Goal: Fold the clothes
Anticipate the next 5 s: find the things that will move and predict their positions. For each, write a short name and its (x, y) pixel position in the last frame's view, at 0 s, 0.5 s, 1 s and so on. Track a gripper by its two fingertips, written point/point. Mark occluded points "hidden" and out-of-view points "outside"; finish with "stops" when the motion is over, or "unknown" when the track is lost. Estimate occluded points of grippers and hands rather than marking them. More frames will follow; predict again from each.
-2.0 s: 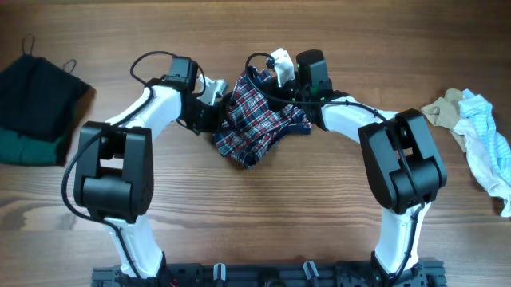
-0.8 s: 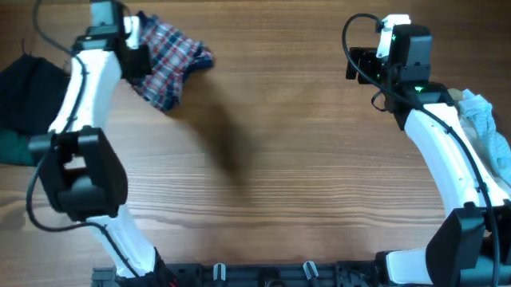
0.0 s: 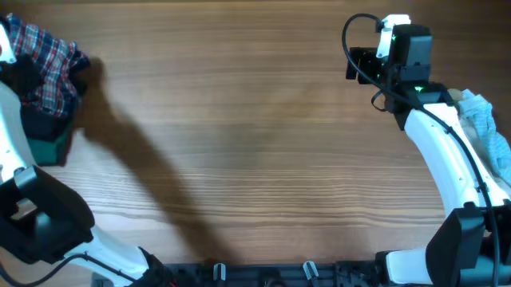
plaid cloth: (42, 66) (30, 92) (28, 97) stops
robot's left gripper: (21, 77)/(25, 76) outside/(11, 97) outside outside/(4, 59) outside (153, 0)/outside stops
robot's right gripper: (351, 54)/(392, 53) (351, 54)/(392, 53) (351, 54)/(392, 53) (351, 54)/(393, 53) (352, 54)/(393, 53) (352, 54)/(393, 54) (352, 54)/(393, 53) (366, 41)/(412, 41) (396, 135)/(451, 135) (375, 139)/(421, 139) (368, 145)/(411, 145)

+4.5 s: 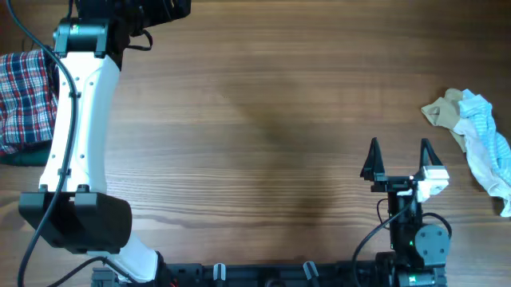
robot's left gripper: (153, 0)/outside (153, 0)/outside (153, 0)/outside (152, 0)/outside (149, 65)/(188, 60) (165, 147)/(199, 147) (158, 161)/(193, 160) (141, 156)/(179, 153) (137, 153)/(176, 151) (139, 153)/(178, 152) (142, 153)/(180, 152)
robot's right gripper: (376, 139)/(422, 139) (368, 145)/(411, 145) stops

